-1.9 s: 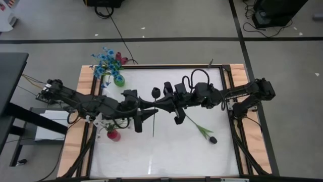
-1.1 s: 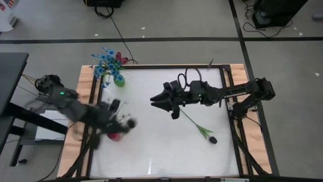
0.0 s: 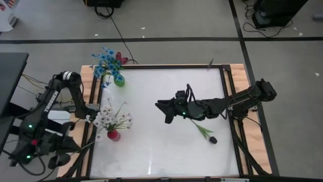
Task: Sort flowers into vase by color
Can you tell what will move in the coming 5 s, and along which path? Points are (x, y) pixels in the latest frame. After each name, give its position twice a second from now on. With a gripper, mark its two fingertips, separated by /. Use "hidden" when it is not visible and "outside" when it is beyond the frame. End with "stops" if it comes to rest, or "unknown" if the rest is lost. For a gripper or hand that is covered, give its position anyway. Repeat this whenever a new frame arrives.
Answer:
black tulip with bare stem: (75, 152) (77, 145) (84, 137) (90, 136) (93, 136) (95, 136) (98, 136) stops
robot's left gripper: (81, 152)/(81, 152) (87, 143)/(87, 143) (94, 133)/(94, 133) (98, 130)/(98, 130) (102, 133)/(102, 134) (105, 135)/(105, 136) (103, 131)/(101, 138) (94, 133)/(90, 140) (90, 109)/(86, 116) (92, 94)/(89, 101) (95, 106)/(91, 114)
robot's right gripper: (155, 103)/(158, 101) (157, 104)/(159, 102) (157, 105)/(159, 103) (157, 106)/(159, 103) (157, 107)/(159, 104) (157, 108)/(159, 105) (157, 108)/(159, 105) (157, 108)/(159, 105) (166, 116)/(170, 116) (186, 133)/(190, 134) (196, 139)/(201, 139)

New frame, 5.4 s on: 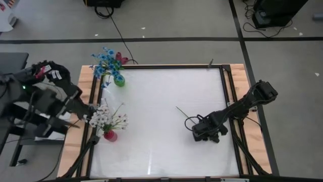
black tulip with green leaves: (199, 126) (200, 116) (189, 106) (189, 106) (188, 105) (184, 104) (180, 103) (158, 88) (152, 81) (151, 82) (138, 82)
robot's left gripper: (88, 120)/(82, 128) (123, 119)/(121, 124) (138, 84)/(139, 88) (131, 75)/(134, 82) (131, 71)/(132, 78) (130, 71)/(132, 78) (129, 67)/(130, 74) (134, 73)/(136, 78) (146, 69)/(146, 77) (153, 72)/(154, 79) (147, 79)/(147, 79)
robot's right gripper: (206, 141)/(211, 140) (216, 122)/(219, 119) (194, 104)/(196, 101) (185, 102)/(190, 103) (186, 106)/(190, 110) (191, 105)/(192, 107) (183, 101)/(183, 101) (159, 89)/(159, 89) (151, 81)/(151, 81) (150, 84)/(150, 84) (151, 86)/(152, 84)

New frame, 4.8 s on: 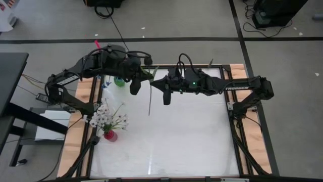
black tulip with bare stem: (100, 136) (100, 136) (100, 136) (100, 136) (100, 136) (100, 136) (100, 137) (101, 139) (102, 138) (100, 137) (87, 139)
black tulip with green leaves: (150, 82) (120, 81) (89, 94) (86, 102) (82, 109) (82, 115) (83, 116) (85, 117) (88, 117) (90, 118) (86, 120)
red vase: (111, 136) (111, 136) (111, 136) (111, 136) (111, 136) (111, 136) (111, 136) (110, 136) (110, 137) (108, 138) (104, 137)
white flower bunch: (106, 119) (106, 119) (106, 119) (106, 119) (106, 119) (106, 119) (106, 119) (106, 119) (105, 118) (103, 119) (99, 126)
robot's left gripper: (152, 74)/(152, 76) (123, 84)/(123, 84) (94, 93)/(94, 94) (90, 101)/(90, 101) (82, 110)/(82, 110) (81, 116)/(81, 116) (83, 117)/(83, 117) (88, 119)/(87, 120) (95, 120)/(95, 120) (93, 124)/(92, 124) (92, 125)/(91, 126)
robot's right gripper: (150, 84)/(150, 84) (158, 92)/(160, 89) (162, 99)/(164, 97) (163, 100)/(165, 98) (167, 100)/(169, 98) (169, 98)/(172, 97) stops

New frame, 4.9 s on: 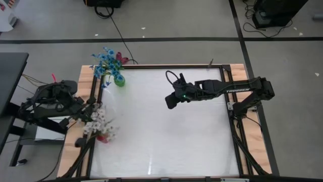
black tulip with bare stem: (88, 140) (83, 137) (81, 137) stops
robot's left gripper: (92, 125)/(91, 125) (94, 122)/(88, 128) (90, 114)/(81, 123) (83, 112)/(73, 123) (75, 102)/(65, 115) (92, 81)/(90, 91) (85, 72)/(85, 74) (79, 86)/(79, 86) (84, 93)/(84, 93) (100, 94)/(100, 94) (103, 87)/(103, 87)
robot's right gripper: (169, 96)/(171, 95) (168, 97)/(171, 95) (167, 96)/(169, 95) (165, 96)/(167, 94) (162, 94)/(164, 92) (157, 89)/(159, 87) (165, 81)/(165, 81) (170, 87)/(170, 87) (189, 82)/(189, 82) (190, 88)/(190, 88) (193, 86)/(193, 86)

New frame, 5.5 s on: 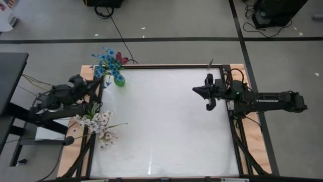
robot's left gripper: (102, 79)/(102, 79) (118, 90)/(118, 90) (125, 103)/(125, 103) (126, 106)/(126, 106) stops
robot's right gripper: (193, 88)/(193, 88) (193, 92)/(193, 92) (192, 94)/(192, 94) (195, 97)/(195, 97) (202, 96)/(202, 96) stops

